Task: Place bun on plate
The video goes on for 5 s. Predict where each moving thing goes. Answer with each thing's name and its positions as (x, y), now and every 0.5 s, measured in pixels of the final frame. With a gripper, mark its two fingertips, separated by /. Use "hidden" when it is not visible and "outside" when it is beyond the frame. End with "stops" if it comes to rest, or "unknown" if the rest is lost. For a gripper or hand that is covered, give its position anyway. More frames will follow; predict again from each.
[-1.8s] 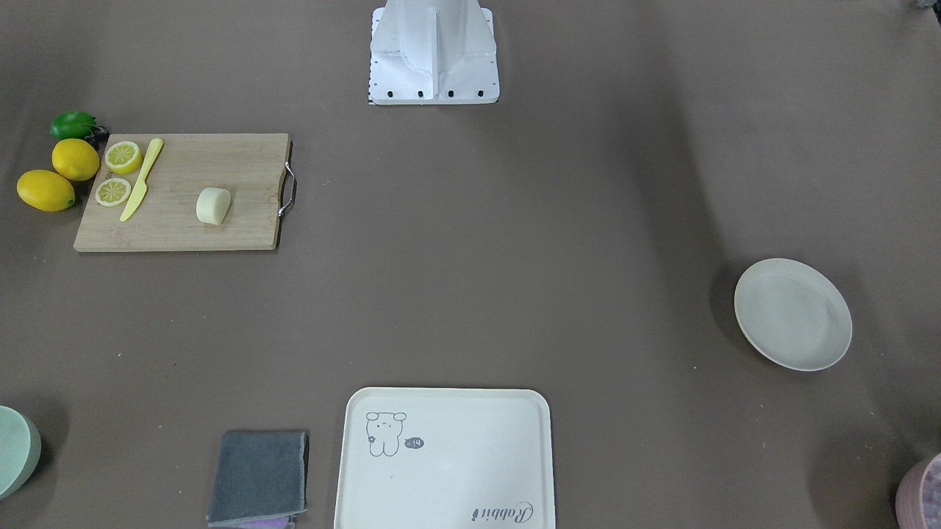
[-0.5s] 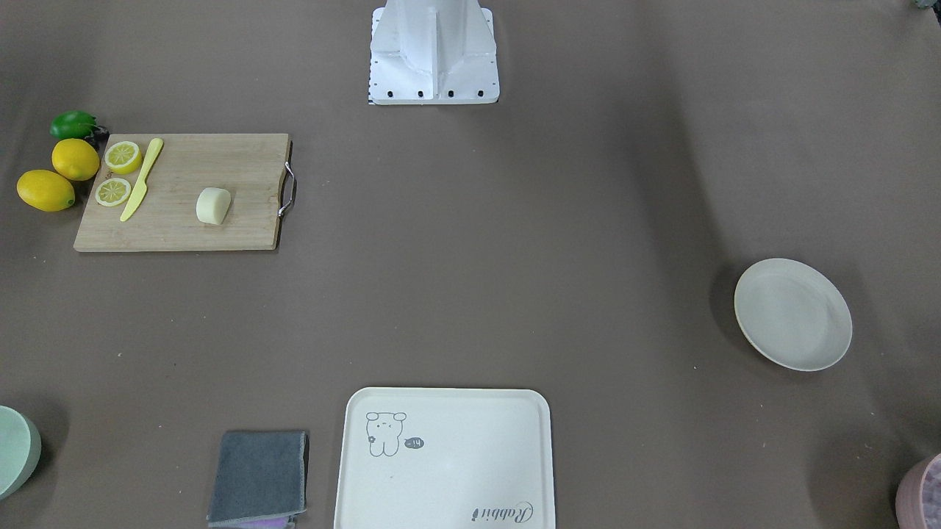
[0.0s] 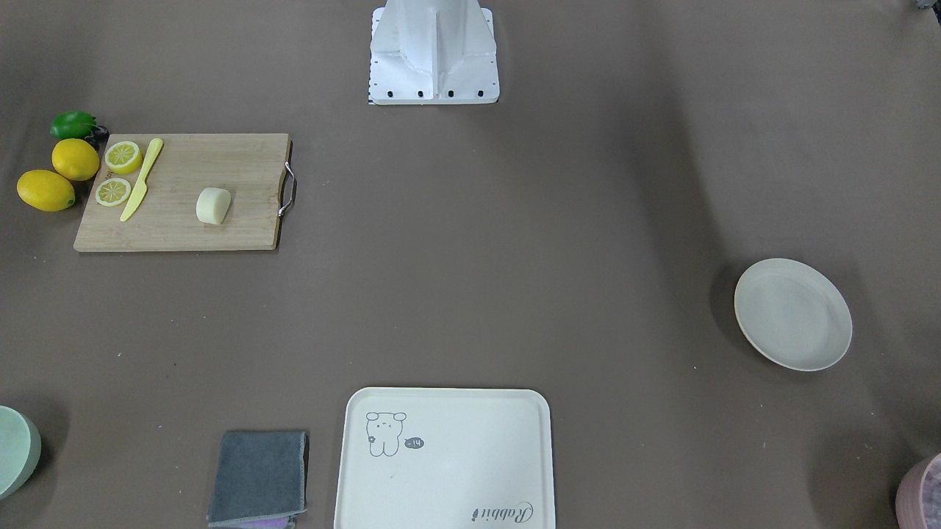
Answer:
round cream plate: (793, 314) (793, 314) (793, 314) (793, 314) (793, 314) (793, 314) (793, 314) (790, 314) (780, 311) (770, 308) (680, 307)
robot's left gripper: outside outside outside outside outside/(938, 163) outside/(905, 218) (886, 277)/(841, 269) (853, 290)/(816, 284) (838, 295)/(823, 294) (832, 298)/(828, 298) (735, 295)/(733, 295)
robot's right gripper: outside outside outside outside outside outside outside outside outside outside (13, 216)/outside

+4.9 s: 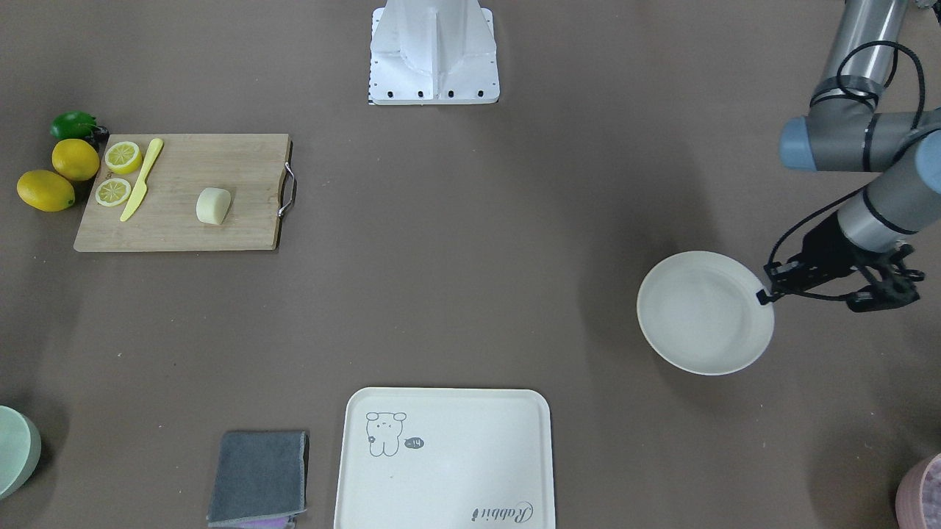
round cream plate: (704, 313) (586, 283) (477, 255) (456, 252) (439, 250) stops
pale steamed bun: (213, 206) (213, 206) (213, 206) (213, 206) (213, 206) (212, 206) (211, 207) (233, 213) (280, 226) (328, 238) (403, 253)
robot's left gripper: (765, 299)/(762, 299) (634, 262)/(632, 262) (530, 239)/(528, 240) (505, 238)/(503, 238) (496, 235)/(494, 236) (493, 239)/(489, 239) (504, 238)/(478, 240) (516, 236)/(473, 240) (530, 233)/(486, 236) (617, 222)/(572, 223) (655, 224)/(610, 225)
robot's right gripper: outside (110, 215)/(53, 223) (204, 194)/(151, 200) (224, 191)/(173, 195) (235, 195)/(185, 199) (237, 205)/(190, 208) (228, 210)/(199, 211) (223, 211)/(204, 212) (251, 218)/(233, 220) (324, 235)/(304, 237) (423, 261)/(403, 262)

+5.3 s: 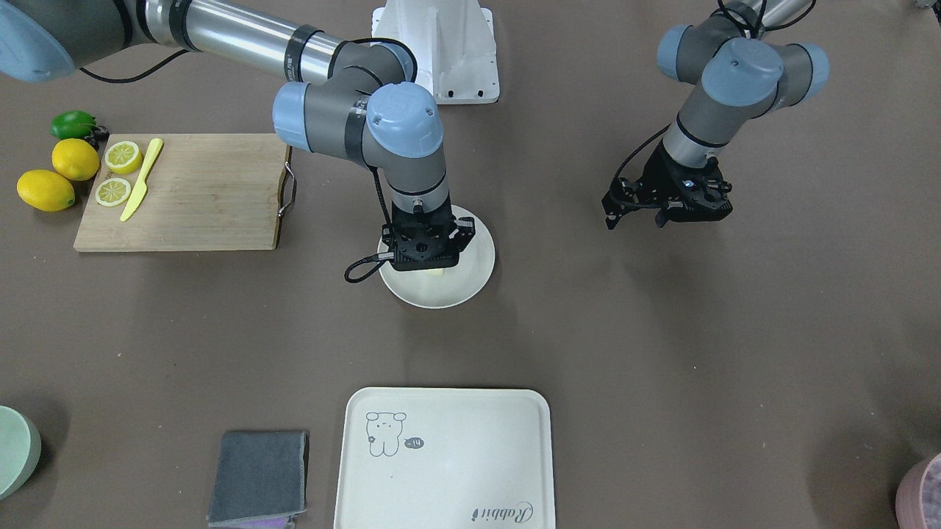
robot's left gripper: (657, 224)/(611, 225) (655, 224)/(609, 225) (654, 224)/(609, 225) (668, 226)/(622, 228) (826, 221)/(775, 216) outside/(903, 179) outside/(914, 168) outside/(916, 163) outside/(914, 161) outside/(917, 160) outside/(923, 160)
robot's right gripper: (445, 264)/(425, 265) (449, 265)/(429, 267) (454, 263)/(424, 265) (434, 251)/(382, 256) (234, 237)/(171, 249) outside outside outside outside outside outside

